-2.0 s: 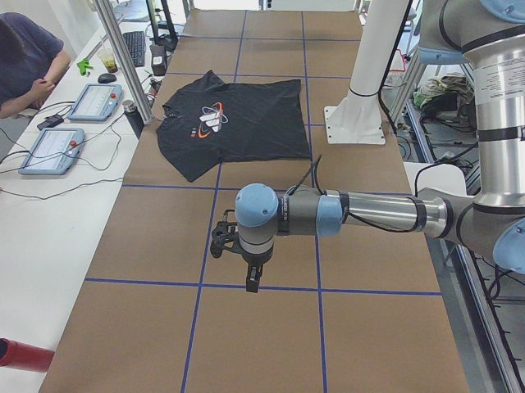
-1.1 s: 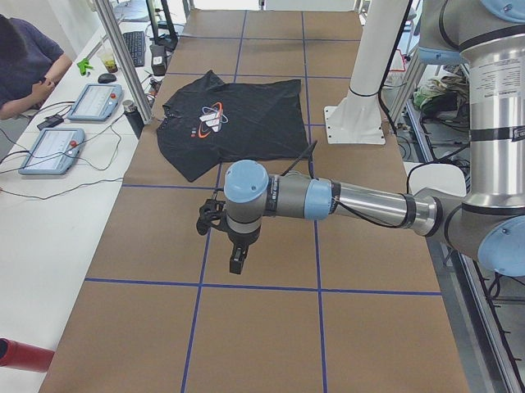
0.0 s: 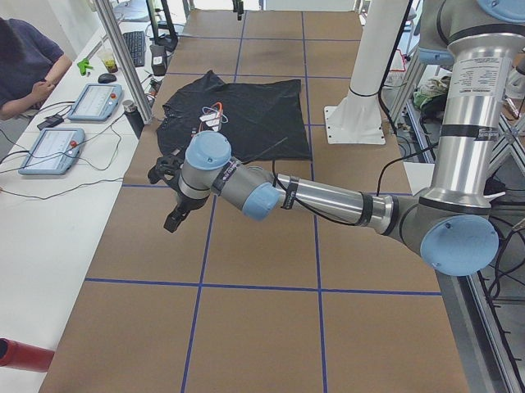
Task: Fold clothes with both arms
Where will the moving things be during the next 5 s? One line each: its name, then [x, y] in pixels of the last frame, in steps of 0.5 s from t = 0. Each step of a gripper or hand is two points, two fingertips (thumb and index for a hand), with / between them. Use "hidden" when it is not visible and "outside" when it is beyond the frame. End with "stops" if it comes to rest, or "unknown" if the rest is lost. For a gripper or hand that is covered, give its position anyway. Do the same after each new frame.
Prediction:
human hand on the left: [46, 81]/[53, 86] [44, 80]/[53, 85] [45, 79]/[53, 84] [47, 79]/[55, 84] [49, 79]/[56, 83] [49, 78]/[56, 81] [51, 82]/[57, 85] [52, 80]/[57, 82] [52, 75]/[57, 78] [52, 70]/[57, 73] [58, 73]/[63, 77]
human hand on the right: [41, 83]/[36, 93] [40, 82]/[35, 93] [37, 77]/[31, 86] [33, 71]/[26, 79] [29, 66]/[22, 72] [31, 62]/[23, 68] [77, 64]/[75, 73] [82, 65]/[83, 75] [69, 65]/[69, 75] [56, 65]/[56, 75] [59, 68]/[61, 78]
robot's left gripper: [173, 228]/[193, 205] [180, 213]/[196, 190] [185, 205]/[199, 184] stops
robot's right gripper: [240, 20]/[235, 13] [222, 42]/[219, 35] [214, 62]/[211, 55] [211, 67]/[209, 61] [208, 72]/[205, 66] [209, 75]/[208, 71] [210, 75]/[209, 72] [210, 75]/[209, 72] [210, 73]/[210, 72] [207, 70]/[207, 70] [199, 74]/[199, 74]

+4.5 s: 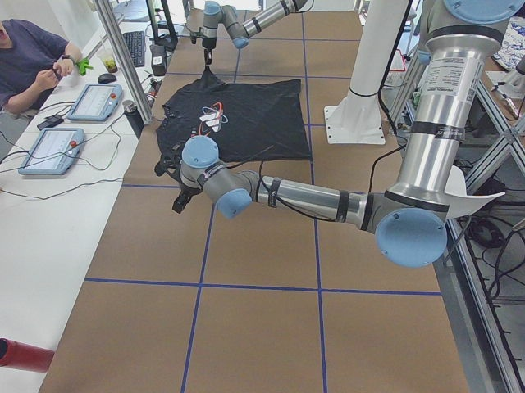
human hand on the left: [52, 70]/[57, 73] [58, 73]/[63, 77] [64, 77]/[68, 82] stops
human hand on the right: [56, 65]/[56, 75] [59, 68]/[61, 78] [63, 71]/[67, 81] [62, 70]/[67, 81] [60, 69]/[66, 80] [60, 69]/[66, 79] [60, 68]/[66, 78] [60, 68]/[66, 78] [62, 69]/[67, 79] [64, 71]/[68, 80] [65, 73]/[70, 81]
robot's left gripper: [181, 207]/[196, 187] [181, 207]/[196, 186] [181, 208]/[196, 187] [181, 208]/[196, 187] [182, 208]/[196, 187] [182, 208]/[197, 187] [176, 204]/[189, 182] [174, 191]/[181, 170] [179, 181]/[183, 164] [181, 182]/[184, 166] [187, 182]/[190, 168]
robot's right gripper: [207, 70]/[207, 70] [199, 74]/[199, 74] [195, 88]/[195, 88] [198, 98]/[198, 98] [197, 103]/[197, 103] [197, 105]/[197, 103] [197, 102]/[199, 93] [210, 86]/[210, 75] [220, 70]/[219, 61] stops

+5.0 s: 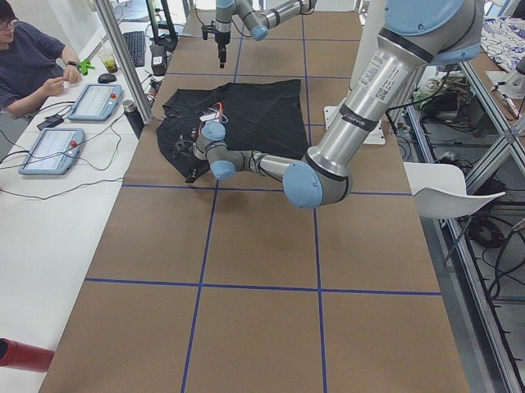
robot's left gripper: [188, 182]/[190, 169] [188, 182]/[190, 171] [188, 178]/[189, 176] [184, 177]/[184, 177] [177, 178]/[177, 178] [182, 159]/[182, 159] [195, 134]/[195, 134] [195, 128]/[195, 128] [192, 125]/[192, 125] [195, 128]/[193, 118] [212, 124]/[210, 107]

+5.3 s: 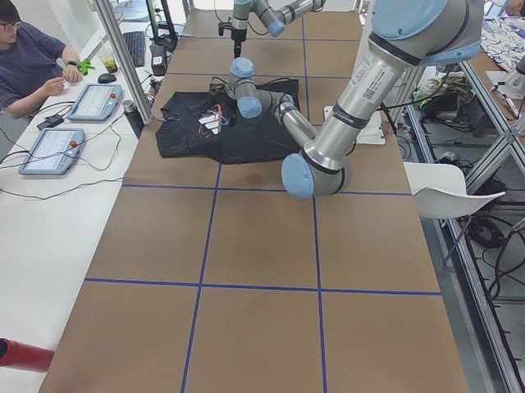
robot's left gripper: [236, 128]/[236, 111] [269, 141]/[269, 124] [288, 151]/[288, 135] [303, 155]/[302, 139] [308, 158]/[308, 145] [311, 158]/[310, 149] [311, 158]/[311, 151] [311, 154]/[311, 154] stops
robot's right gripper: [242, 65]/[242, 57] [267, 67]/[267, 58] [283, 69]/[282, 60] [290, 67]/[289, 59] [291, 67]/[289, 59] [291, 67]/[290, 59] [292, 68]/[290, 60] [293, 69]/[291, 61] [295, 76]/[294, 67] [296, 80]/[295, 72] [296, 83]/[295, 76]

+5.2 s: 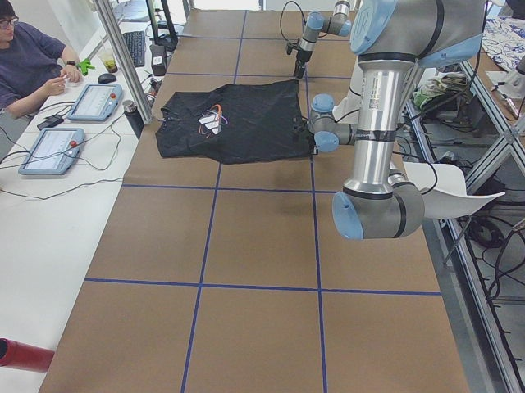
black printed T-shirt: [234, 123] [234, 123] [235, 122] [238, 120] [249, 119] [264, 119] [264, 123] [256, 124] [251, 124] [246, 123] [242, 123]
robot's left gripper: [310, 153]/[310, 153] [311, 152]/[310, 152] [310, 153]/[310, 152] [313, 145]/[313, 144] [331, 128]/[331, 128] [352, 122]/[352, 121] [327, 129]/[327, 129] [290, 128]/[290, 127] [263, 122]/[262, 122] [241, 124]/[241, 124] [221, 130]/[221, 130]
robot's right gripper: [296, 84]/[295, 77] [297, 84]/[296, 81] [297, 83]/[297, 82] [299, 81]/[299, 81] [316, 68]/[316, 68] [336, 60]/[335, 60] [314, 61]/[314, 61] [284, 67]/[284, 67] [268, 61]/[269, 61] [251, 63]/[251, 63] [238, 68]/[238, 68]

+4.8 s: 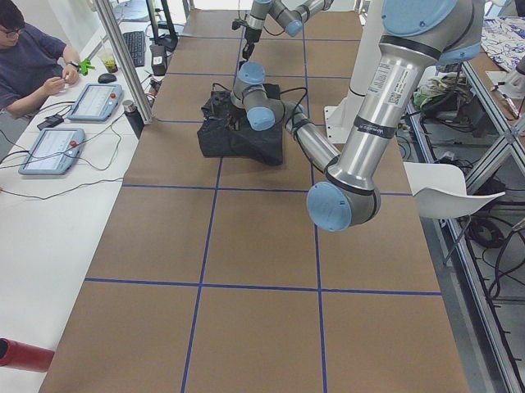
robot's left gripper: [229, 128]/[229, 127] [213, 134]/[213, 134] [204, 146]/[204, 145] [203, 153]/[203, 153] [202, 155]/[202, 155] [201, 156]/[201, 155] [203, 153]/[203, 142] [220, 158]/[221, 140] [251, 163]/[252, 146] [265, 165]/[267, 148] [267, 163]/[268, 156]
robot's right gripper: [244, 66]/[244, 66] [230, 70]/[230, 70] [220, 76]/[220, 76] [217, 80]/[218, 79] [217, 79]/[217, 79] [217, 80]/[217, 80] [212, 82]/[217, 76] [217, 74]/[221, 66] [226, 70]/[228, 62] stops

